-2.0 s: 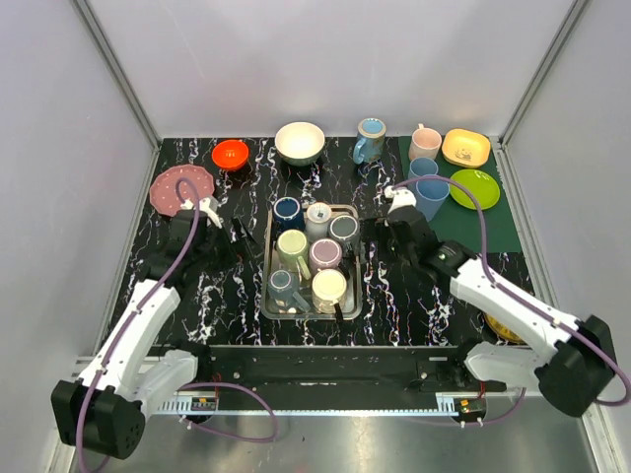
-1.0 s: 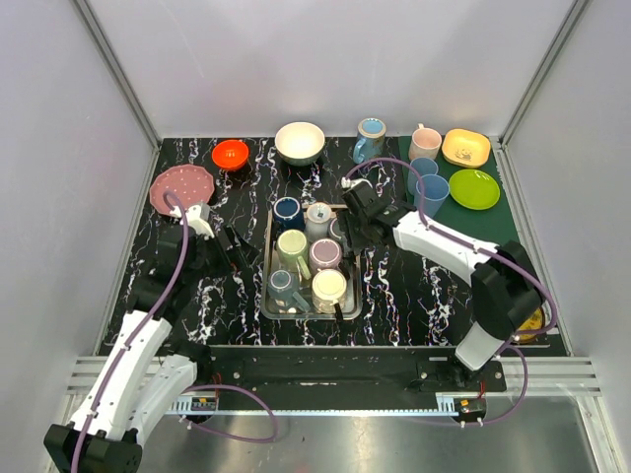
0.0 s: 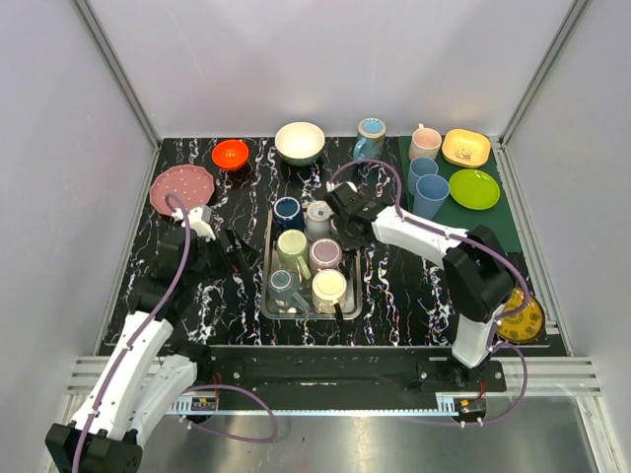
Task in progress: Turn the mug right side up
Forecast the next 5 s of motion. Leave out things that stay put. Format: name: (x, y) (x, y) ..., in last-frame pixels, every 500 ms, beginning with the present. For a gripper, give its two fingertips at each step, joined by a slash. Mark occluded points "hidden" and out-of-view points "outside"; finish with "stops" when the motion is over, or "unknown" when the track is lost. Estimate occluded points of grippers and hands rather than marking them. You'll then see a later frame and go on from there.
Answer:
dark gray mug: (345, 232) (355, 216) (333, 183) (323, 169) (326, 170) (332, 170) (319, 175) (282, 184) (245, 193) stops
robot's left gripper: (231, 259)/(258, 252) (229, 258)/(257, 251) (265, 232)/(275, 229) (300, 225)/(299, 226) (322, 199)/(320, 198) (328, 194)/(327, 193) (326, 201)/(326, 201) (244, 182)/(248, 181) (241, 216)/(244, 216) (241, 205)/(245, 204) (221, 203)/(245, 196)
robot's right gripper: (351, 244)/(352, 243) (361, 233)/(362, 233) (335, 204)/(336, 204) (328, 189)/(328, 190) (330, 195)/(330, 195) (333, 195)/(333, 195) (331, 224)/(338, 221) (360, 213)/(380, 215) (373, 223)/(394, 226) (374, 231)/(395, 234) (358, 248)/(379, 247)

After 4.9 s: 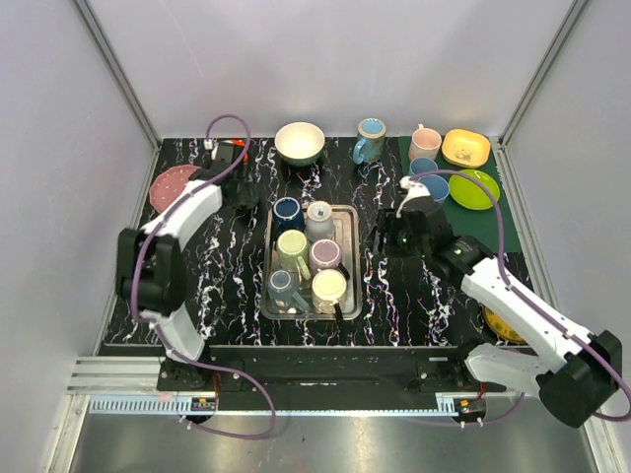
cream mug with black handle: (329, 291) (329, 291) (329, 290) (328, 288) (327, 286) (326, 276) (336, 203) (301, 205) (301, 200) (301, 189) (288, 186)
robot's left gripper: (224, 204)/(247, 198) (222, 230)/(256, 221) (216, 253)/(248, 239) (218, 254)/(250, 241) (222, 257)/(253, 245) (220, 254)/(249, 241) (261, 225)/(272, 227) (301, 221)/(300, 224) (278, 223)/(286, 228) (303, 228)/(305, 228) (309, 211)/(305, 213)
robot's right gripper: (364, 241)/(385, 241) (339, 305)/(359, 295) (332, 308)/(353, 301) (333, 300)/(342, 297) (335, 298)/(339, 296) (336, 294)/(340, 292) (340, 227)/(342, 227) (312, 228)/(313, 228) (322, 222)/(323, 221) (312, 209)/(313, 208) (313, 209)/(313, 208)

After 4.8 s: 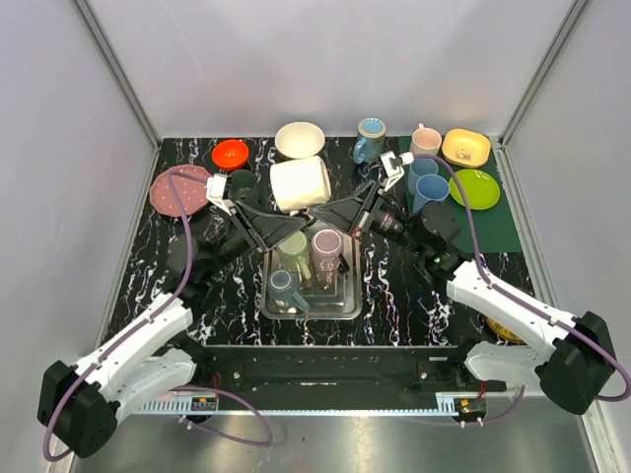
cream mug with black handle: (301, 185) (271, 187) (240, 188) (215, 211) (218, 227) (225, 216) stops
blue-gray faceted mug: (285, 290) (285, 290) (285, 290) (285, 290) (285, 290) (285, 290) (285, 290) (285, 290) (285, 290) (301, 257) (318, 223)
robot's left gripper: (308, 216)/(305, 218) (310, 208)/(309, 208) (291, 211)/(292, 211) (217, 238)/(220, 237) (226, 244)/(229, 243) (227, 232)/(236, 228) (205, 247)/(231, 232) (207, 264)/(234, 249) (210, 267)/(236, 254) (210, 267)/(236, 254) (220, 235)/(242, 223)
robot's right gripper: (311, 209)/(311, 208) (315, 209)/(315, 208) (319, 233)/(328, 226) (354, 227)/(378, 226) (360, 235)/(387, 233) (352, 255)/(378, 251) (312, 302)/(330, 285) (299, 307)/(314, 290) (292, 299)/(302, 288) (299, 293)/(299, 292) (326, 239)/(327, 238)

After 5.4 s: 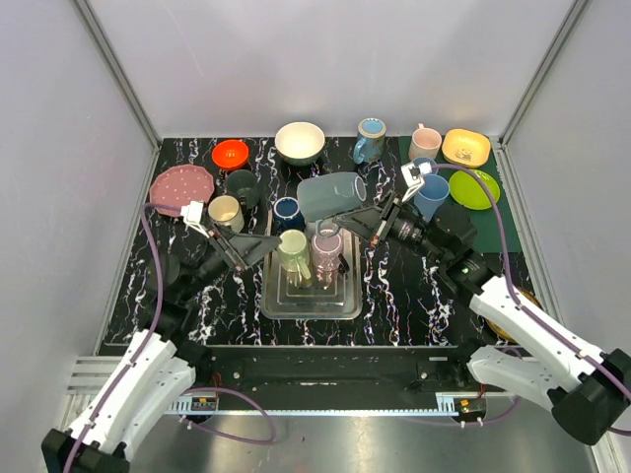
blue-gray faceted mug: (330, 198) (329, 185) (333, 182) (339, 183) (211, 203) (185, 236) (186, 230) (187, 224) stops
robot's left gripper: (278, 238)/(279, 236) (309, 224)/(303, 228) (332, 208)/(328, 209) (334, 211)/(334, 211) (215, 228)/(218, 226) (182, 261)/(186, 260) (195, 248)/(198, 246) (177, 244)/(203, 226) (206, 259)/(235, 244) (211, 264)/(240, 251) (214, 264)/(242, 252)
robot's right gripper: (336, 217)/(337, 217) (330, 206)/(330, 206) (337, 207)/(337, 207) (338, 212)/(340, 209) (364, 223)/(383, 221) (365, 231)/(384, 231) (365, 237)/(383, 236) (356, 252)/(376, 250) (338, 264)/(356, 255) (336, 263)/(351, 252) (339, 263)/(344, 259)

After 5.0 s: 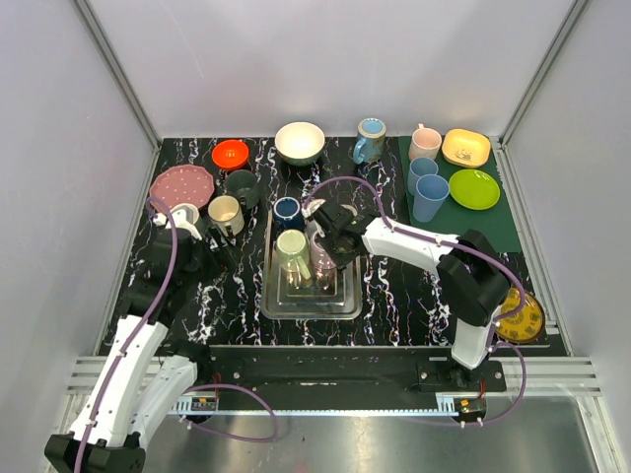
mauve mug: (325, 250) (328, 238) (328, 208) (325, 198) (322, 190) (265, 200) (198, 224) (153, 247) (150, 246) (151, 251) (149, 246)
robot's left gripper: (215, 264)/(241, 252) (215, 262)/(240, 252) (271, 245)/(281, 248) (311, 237)/(312, 242) (321, 221)/(320, 222) (307, 224)/(308, 224) (183, 262)/(188, 260) (168, 280)/(172, 277) (159, 265)/(162, 262) (160, 266)/(162, 263) (154, 255)/(164, 245)
robot's right gripper: (340, 262)/(342, 260) (343, 255)/(347, 253) (331, 234)/(333, 234) (321, 221)/(321, 221) (323, 222)/(323, 221) (323, 232)/(331, 229) (346, 241)/(363, 239) (348, 250)/(363, 248) (349, 252)/(364, 248) (350, 257)/(365, 254) (349, 258)/(365, 255)

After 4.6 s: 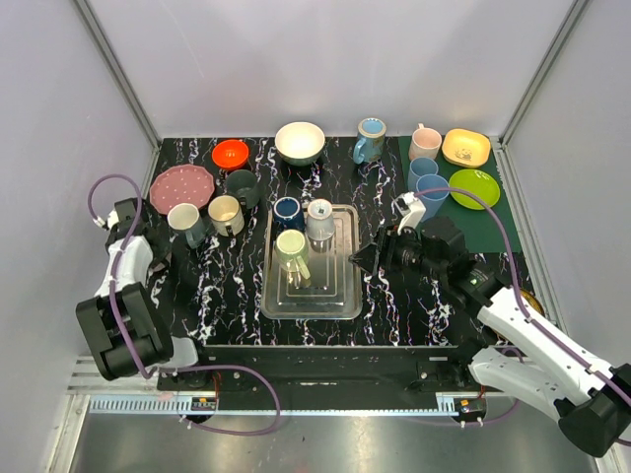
light green mug: (293, 251) (293, 251) (293, 251) (293, 250) (293, 247) (302, 245) (312, 222) (316, 207) (320, 208) (312, 208) (253, 235)
robot's left gripper: (159, 261)/(162, 257) (150, 255)/(163, 241) (163, 240)/(191, 216) (195, 266)/(223, 247) (209, 271)/(237, 254) (215, 269)/(241, 254) (281, 258)/(291, 256) (323, 251)/(326, 254) (328, 237)/(328, 237) (329, 241)/(329, 241) (244, 259)/(248, 258)
robot's right gripper: (350, 258)/(365, 254) (349, 258)/(365, 255) (318, 262)/(337, 257) (303, 267)/(324, 257) (295, 259)/(307, 253) (306, 261)/(309, 259) (327, 218)/(330, 218) (316, 225)/(316, 226) (320, 228)/(321, 228) (326, 239)/(332, 237) (345, 237)/(365, 236)

